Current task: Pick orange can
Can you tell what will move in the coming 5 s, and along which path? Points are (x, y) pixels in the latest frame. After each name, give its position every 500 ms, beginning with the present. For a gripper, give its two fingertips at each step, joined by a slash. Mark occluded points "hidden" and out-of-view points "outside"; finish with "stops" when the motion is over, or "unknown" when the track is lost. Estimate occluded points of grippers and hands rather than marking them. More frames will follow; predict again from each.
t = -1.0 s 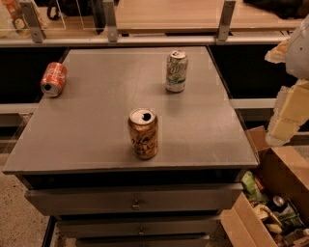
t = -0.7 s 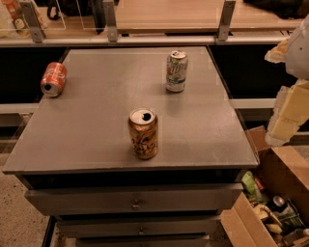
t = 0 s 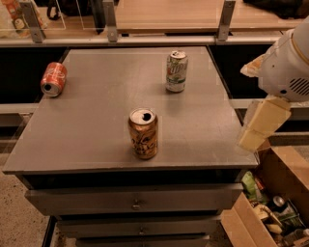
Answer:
robot gripper: (242, 151)/(242, 71) (231, 153)/(232, 74) (219, 156)/(221, 77) (203, 154)/(207, 76) (190, 151)/(195, 75) (179, 150)/(186, 76) (168, 152)/(172, 83) (156, 154)/(157, 91) (146, 155)/(145, 101) (137, 146)/(139, 114) (137, 142)/(140, 111)

